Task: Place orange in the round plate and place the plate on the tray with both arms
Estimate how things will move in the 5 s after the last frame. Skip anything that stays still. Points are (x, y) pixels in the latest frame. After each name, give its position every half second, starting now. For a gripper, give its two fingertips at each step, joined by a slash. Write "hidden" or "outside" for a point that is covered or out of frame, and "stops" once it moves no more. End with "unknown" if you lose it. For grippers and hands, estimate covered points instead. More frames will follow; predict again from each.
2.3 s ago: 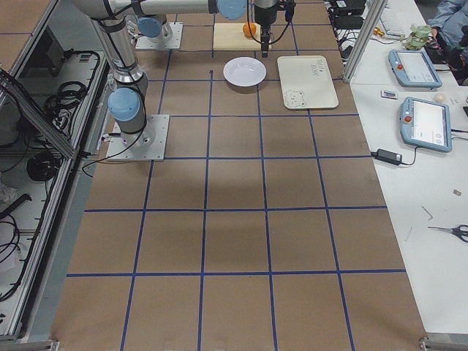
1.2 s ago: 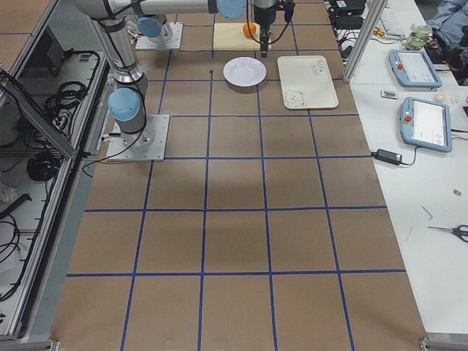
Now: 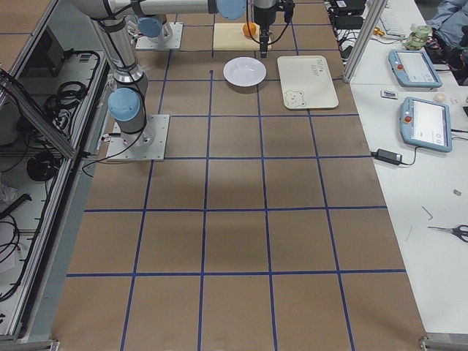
robot's left gripper: outside outside outside outside/(252, 8) (248, 7)/(251, 16) (248, 15)/(252, 24) (248, 19)/(252, 28) (249, 18)/(254, 26) (248, 18)/(253, 26) (245, 22)/(250, 30) (245, 23)/(250, 31)

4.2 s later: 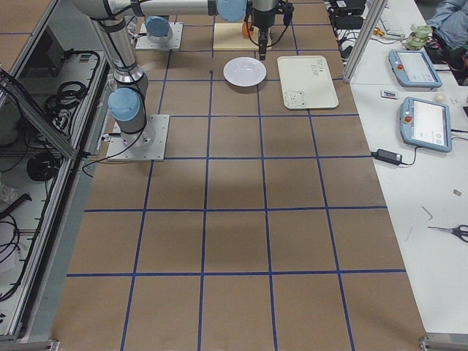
orange: (249, 30) hidden hidden hidden (254, 53) (250, 57) (245, 63) (240, 69) hidden hidden hidden
robot's left gripper: (246, 20)/(251, 29) (245, 22)/(250, 31) (247, 22)/(251, 29) (257, 25)/(263, 31) (253, 44)/(261, 51) (245, 55)/(252, 62) (250, 44)/(259, 52) (267, 10)/(274, 17) outside outside outside
robot's right gripper: (264, 45)/(262, 59) (264, 45)/(262, 59) (263, 45)/(262, 60) (263, 45)/(262, 60) (263, 45)/(262, 60) (263, 46)/(261, 61) (263, 46)/(261, 61) (263, 47)/(262, 63) (257, 63)/(255, 80) (249, 70)/(246, 86) (247, 72)/(244, 88)

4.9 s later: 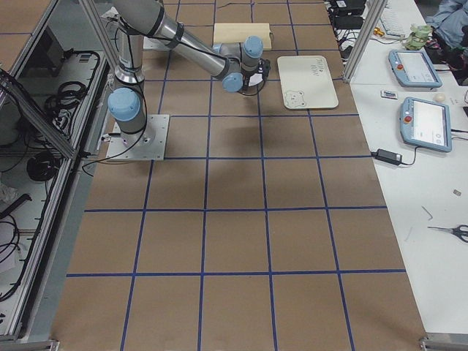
round white plate: (244, 72) (244, 72) (244, 72) (244, 72) (253, 68) (263, 64) (287, 64) (303, 66) (304, 72) (304, 77) (304, 78)
robot's right gripper: (247, 72)/(244, 88) (245, 75)/(243, 90) (244, 76)/(242, 89) (244, 79)/(243, 87) (246, 80)/(245, 82) (258, 74)/(258, 76) (283, 68)/(283, 69) (304, 78)/(303, 79) (300, 86)/(299, 87) (304, 80)/(300, 89) (308, 72)/(306, 88)

